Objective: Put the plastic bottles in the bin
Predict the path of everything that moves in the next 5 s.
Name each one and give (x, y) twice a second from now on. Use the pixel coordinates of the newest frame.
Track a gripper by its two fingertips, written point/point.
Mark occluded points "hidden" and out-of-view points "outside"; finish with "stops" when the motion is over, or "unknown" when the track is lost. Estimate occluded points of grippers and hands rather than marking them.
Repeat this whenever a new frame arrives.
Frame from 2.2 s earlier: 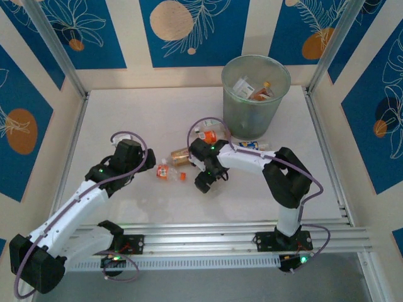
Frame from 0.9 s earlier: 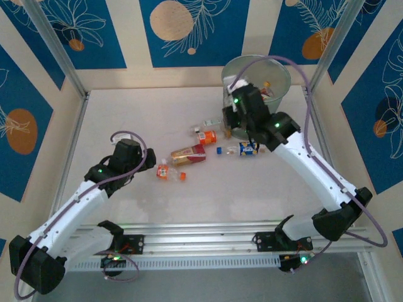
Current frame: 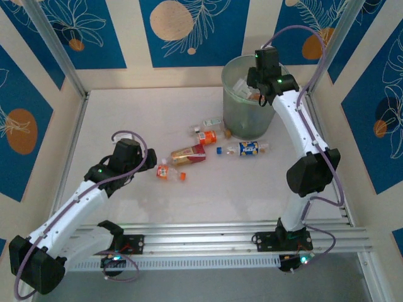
orange-label bottle with orange cap: (170, 174) (170, 174) (170, 174) (170, 174) (170, 174) (170, 174) (170, 174) (170, 174) (161, 183) (169, 160) (184, 123)
robot's left gripper: (126, 160)/(149, 154) (126, 160)/(149, 154) (126, 160)/(149, 154) (127, 162)/(150, 157) (131, 177)/(152, 167) (139, 180)/(156, 166) (148, 177)/(165, 163) (151, 179)/(169, 166) (151, 183)/(166, 173) (150, 183)/(162, 176) (148, 151)/(160, 147)
robot's right gripper: (254, 75)/(265, 76) (249, 84)/(268, 85) (251, 80)/(272, 82) (226, 95)/(252, 91) (220, 137)/(244, 132) (220, 141)/(244, 137) (223, 141)/(247, 137) (224, 143)/(249, 139) (226, 141)/(251, 138) (230, 141)/(255, 139) (237, 137)/(263, 136)

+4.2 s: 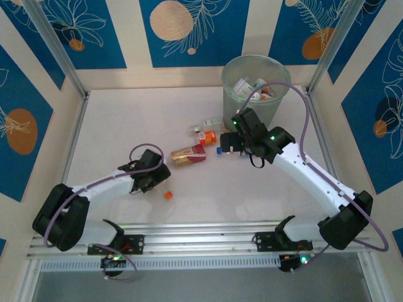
orange-label bottle with orange cap: (159, 185) (174, 148) (189, 110) (208, 76) (235, 54) (248, 64) (261, 74) (264, 78) (264, 81) (267, 94) (267, 94)
robot's left gripper: (151, 183)/(165, 173) (148, 181)/(160, 175) (154, 136)/(166, 133) (203, 69)/(216, 71) (232, 44)/(243, 48) (263, 63)/(273, 68) (264, 69)/(274, 73) (262, 66)/(273, 70) (260, 73)/(278, 80) (257, 66)/(277, 74) (206, 40)/(234, 50)
robot's right gripper: (227, 141)/(252, 138) (231, 141)/(257, 138) (240, 135)/(266, 135) (247, 130)/(274, 131) (260, 126)/(288, 129) (272, 124)/(299, 130) (271, 125)/(298, 131) (270, 126)/(297, 132) (270, 126)/(297, 132) (269, 128)/(296, 133) (260, 131)/(287, 135)

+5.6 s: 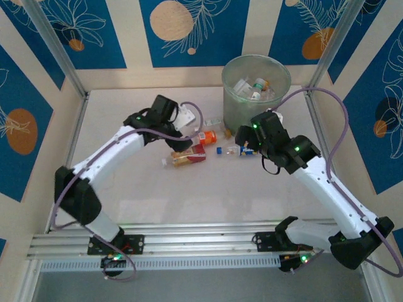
red and gold bottle: (186, 156) (186, 156) (186, 156) (187, 153) (189, 148) (198, 136) (205, 127) (203, 126) (204, 126) (213, 116) (243, 74)
robot's left gripper: (172, 123)/(187, 141) (179, 146)/(189, 163) (178, 151)/(187, 167) (178, 157)/(184, 166) (181, 143)/(187, 152) (196, 133)/(202, 141) (202, 134)/(208, 143) (201, 132)/(207, 141) (201, 131)/(207, 142) (198, 124)/(208, 145) (182, 115)/(197, 135)
robot's right gripper: (243, 134)/(269, 141) (248, 135)/(273, 143) (248, 136)/(273, 144) (246, 136)/(271, 144) (233, 138)/(253, 147) (217, 128)/(233, 135) (205, 122)/(221, 127) (203, 119)/(214, 123) (202, 118)/(212, 121) (210, 112)/(219, 115) (243, 62)/(254, 68)

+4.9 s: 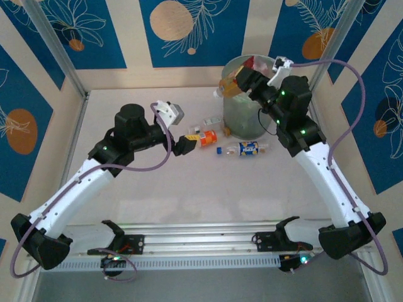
red and gold bottle: (241, 77) (249, 64) (254, 72) (253, 79) (239, 79) (235, 81) stops
clear bottle with pale label: (208, 125) (208, 125) (208, 125) (208, 125) (208, 125) (208, 125) (208, 125) (207, 125) (206, 124) (201, 122) (197, 120)
robot's left gripper: (184, 115)/(199, 136) (175, 116)/(193, 135) (174, 118)/(192, 136) (175, 118)/(193, 136) (175, 119)/(193, 136) (172, 120)/(192, 131) (184, 115)/(202, 125) (200, 112)/(214, 120) (200, 120)/(214, 127) (196, 121)/(209, 127) (191, 122)/(201, 125)
robot's right gripper: (240, 69)/(251, 75) (247, 49)/(260, 57) (258, 61)/(268, 70) (258, 64)/(265, 77) (250, 61)/(263, 79) (248, 56)/(267, 70) (252, 77)/(274, 88) (261, 101)/(283, 112) (258, 104)/(280, 115) (256, 105)/(279, 116) (254, 106)/(277, 116)

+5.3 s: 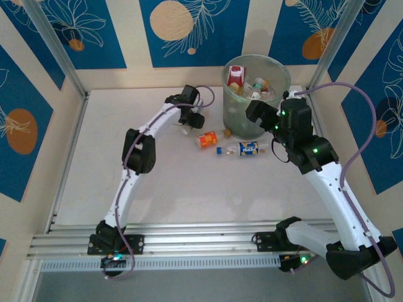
clear bottle with pale label: (194, 118) (186, 98) (192, 104) (200, 106) (209, 103) (238, 88) (260, 79) (266, 81) (260, 77) (254, 70) (250, 67)
robot's left gripper: (189, 121)/(199, 124) (178, 100)/(190, 103) (183, 107)/(193, 114) (197, 109)/(205, 119) (198, 105)/(210, 123) (170, 92)/(191, 111) (164, 97)/(186, 113) (164, 101)/(186, 116) (169, 104)/(190, 119) stops
robot's right gripper: (253, 105)/(276, 116) (238, 107)/(258, 115) (214, 102)/(230, 110) (200, 99)/(214, 106) (202, 100)/(211, 104) (235, 83)/(244, 88) (264, 72)/(275, 79) (270, 72)/(279, 81) (268, 69)/(277, 78) (255, 60)/(266, 67) (245, 54)/(261, 58)

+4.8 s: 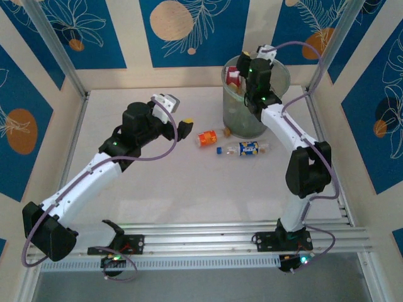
orange-label bottle with gold cap: (212, 137) (212, 137) (212, 137) (212, 137) (212, 137) (211, 136) (210, 133) (203, 123) (205, 104) (215, 98) (222, 92)
robot's left gripper: (170, 105)/(191, 120) (170, 105)/(191, 120) (171, 106)/(192, 120) (182, 120)/(199, 134) (196, 129)/(209, 144) (200, 130)/(212, 143) (198, 135)/(207, 143) (191, 135)/(199, 143) (188, 111)/(198, 119) (208, 107)/(216, 115) (213, 105)/(221, 113)
robot's right gripper: (247, 54)/(262, 60) (241, 58)/(262, 62) (242, 56)/(263, 59) (249, 66)/(273, 72) (261, 101)/(286, 111) (261, 108)/(285, 118) (261, 109)/(285, 119) (263, 108)/(287, 119) (249, 105)/(269, 114) (224, 94)/(239, 100) (209, 89)/(221, 91)

